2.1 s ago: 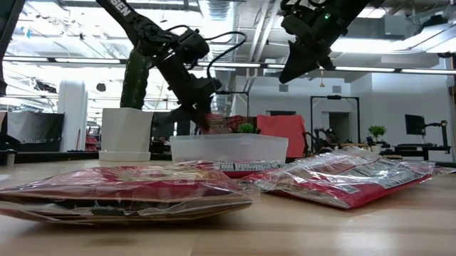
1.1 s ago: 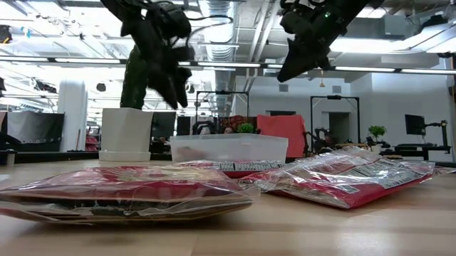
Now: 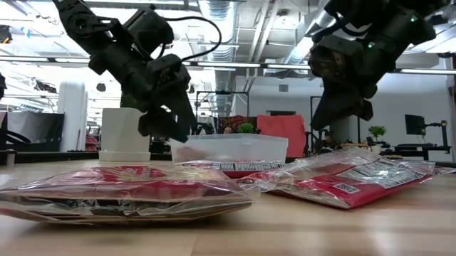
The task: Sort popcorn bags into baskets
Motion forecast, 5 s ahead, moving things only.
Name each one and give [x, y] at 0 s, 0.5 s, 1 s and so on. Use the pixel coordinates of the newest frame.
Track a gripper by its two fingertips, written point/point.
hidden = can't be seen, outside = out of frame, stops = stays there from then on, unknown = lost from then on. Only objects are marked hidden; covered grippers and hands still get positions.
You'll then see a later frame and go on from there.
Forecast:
red popcorn bag: [229, 169] [229, 169] [228, 169] [223, 167] [213, 158] [206, 102] [210, 41] [215, 21] [220, 24] [234, 22] [252, 16]
red popcorn bag: [125, 194] [125, 194] [125, 194] [124, 195] [121, 201] [125, 204] stops
robot's left gripper: [190, 139]/[196, 123] [205, 163]/[211, 147] [200, 181]/[203, 162] [206, 177]/[208, 163] [208, 162]/[208, 161] [202, 98]/[202, 97] [206, 20]/[207, 20] [207, 18]/[208, 18] [210, 20]/[210, 20] [213, 27]/[215, 17] [210, 39]/[216, 15]
robot's right gripper: [312, 126]/[313, 128] [308, 141]/[308, 142] [304, 171]/[304, 172] [273, 172]/[274, 173] [270, 166]/[271, 167] [280, 96]/[281, 98] [264, 6]/[264, 25] outside/[255, 16] outside/[229, 20] [233, 10]/[234, 11] outside

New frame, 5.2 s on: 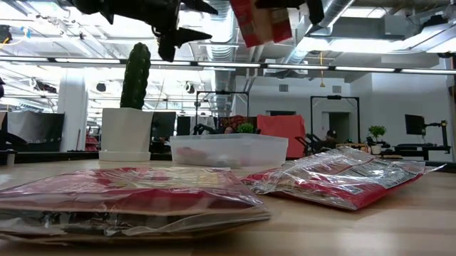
red popcorn bag: [260, 13] [254, 7] [251, 8] [242, 12] [241, 12] [240, 14] [221, 53] [217, 87] [228, 116] [233, 138] [232, 153]
robot's left gripper: [214, 34]/[217, 12] [234, 26]/[232, 5] [236, 15]/outside [237, 15]/outside [236, 9]/outside [235, 6]/[235, 5] [219, 58]/[220, 58] [218, 77]/[218, 77] [236, 112]/[237, 112] [241, 127]/[243, 126] [239, 131]/[248, 121]
robot's right gripper: [258, 5]/[257, 3] outside outside [241, 10]/[240, 7] [240, 10]/[239, 8] [243, 13]/[242, 5] [274, 20]/[273, 12] [291, 20]/[292, 18] [301, 21]/[302, 22] [302, 24]/[304, 24] [302, 25]/[304, 25]

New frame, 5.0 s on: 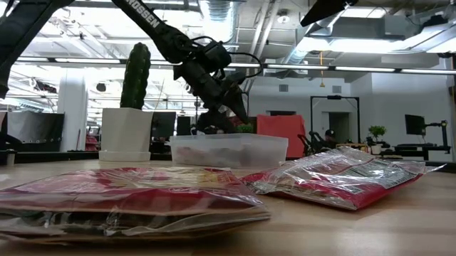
red popcorn bag: hidden hidden hidden hidden hidden hidden [239, 169] [239, 169] [233, 169] [228, 167] [226, 159]
red popcorn bag: [337, 178] [337, 178] [337, 178] [328, 178] [317, 180] [308, 182] [298, 184] [294, 185] [291, 185] stops
red popcorn bag: [125, 204] [125, 204] [125, 204] [125, 204] [119, 205] [109, 206] [98, 208] [94, 208] [90, 208] stops
robot's left gripper: [240, 132]/[248, 122] [225, 97]/[233, 79] [212, 66]/[219, 42] [206, 114]/[216, 88] [191, 142]/[204, 120] [198, 170]/[213, 147] [202, 168]/[216, 145] [201, 164]/[214, 140] [198, 169]/[212, 144] [198, 171]/[210, 152] [206, 156]/[206, 155]
robot's right gripper: [302, 25]/[304, 25] [343, 69]/[349, 74] [384, 140]/[396, 147] [389, 163]/[400, 170] [345, 171]/[353, 176] [305, 172]/[312, 175] [277, 157]/[284, 162] [319, 142]/[322, 145] [310, 180]/[312, 181] [283, 169]/[286, 171] [282, 152]/[285, 154]

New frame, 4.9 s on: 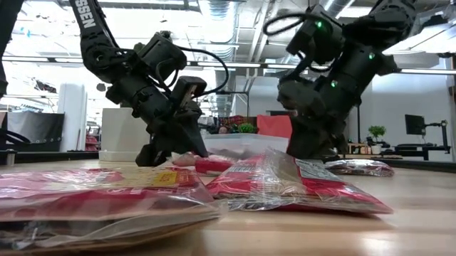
red popcorn bag: [227, 166] [220, 129] [212, 98] [215, 103] [223, 119] [226, 124] [220, 129] [214, 139] [215, 148] stops
robot's left gripper: [205, 162]/[205, 161] [214, 103]/[214, 103] [217, 55]/[217, 55] [209, 70]/[209, 70] [221, 89]/[221, 89] [219, 103]/[219, 102] [212, 107]/[217, 93] [189, 106]/[197, 92] [194, 98]/[205, 79] [203, 132]/[219, 109] [205, 177]/[224, 148]
robot's right gripper: [282, 164]/[285, 166] [306, 95]/[308, 98] [323, 95]/[325, 97] [322, 101]/[324, 102] [322, 100]/[324, 101] [323, 99]/[325, 101] [323, 99]/[325, 101] [324, 99]/[326, 101] [353, 111]/[354, 113] [392, 180]/[390, 181] [351, 185]/[352, 188]

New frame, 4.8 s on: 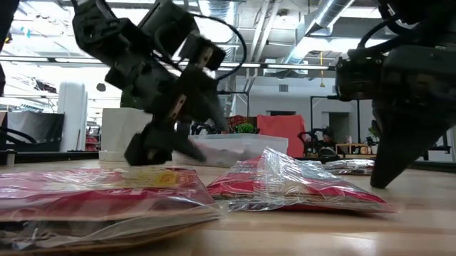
red popcorn bag: [289, 186] [282, 186] [219, 178] [212, 157] [239, 109] [254, 67] [252, 96] [253, 113] [254, 119] [256, 126] [254, 129]
red popcorn bag: [88, 208] [81, 208] [35, 195] [21, 190] stops
robot's left gripper: [211, 154]/[228, 125] [206, 183]/[226, 155] [193, 198]/[214, 174] [214, 172]/[216, 170] [247, 76]/[247, 76] [259, 29]/[259, 30] [254, 82]/[254, 82] [257, 92]/[257, 92] [256, 101]/[255, 102] [257, 112]/[254, 116] [258, 108]/[250, 117]
robot's right gripper: [379, 191]/[379, 193] [332, 191]/[334, 194] [277, 186]/[280, 189] [266, 161]/[269, 164] [308, 71]/[309, 75] [325, 47]/[325, 50] [341, 61]/[341, 64] [332, 70]/[334, 72] stops

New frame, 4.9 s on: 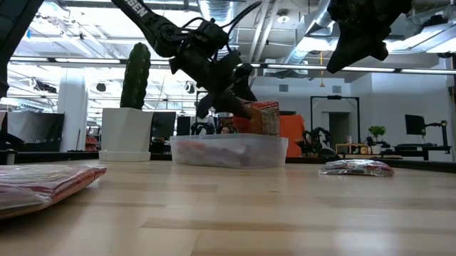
red popcorn bag: [257, 127] [240, 140] [237, 141] [236, 142] [236, 142] [236, 142] [236, 142] [236, 142] [236, 142] hidden [236, 142]
red popcorn bag: [357, 168] [357, 168] [357, 168] [344, 169] [313, 172] [282, 175] [275, 174] [264, 172] [249, 164] [244, 128] [256, 38]
robot's left gripper: [261, 106]/[253, 115] [234, 124]/[222, 124] [223, 120]/[220, 103] [219, 119]/[220, 102] [207, 123]/[207, 97] [226, 159]/[242, 135] [212, 172]/[236, 146] [222, 184]/[247, 156] [235, 175]/[246, 164] [252, 115]/[253, 115] [251, 30]/[251, 30]
robot's right gripper: [329, 70]/[331, 72] [329, 70]/[331, 72] [365, 122]/[368, 122] [370, 152]/[373, 153] [351, 174]/[354, 176] [308, 176]/[307, 179] [313, 167]/[312, 170] [292, 172]/[292, 175] [280, 164]/[280, 167] [301, 85]/[300, 90] [312, 74]/[312, 78]

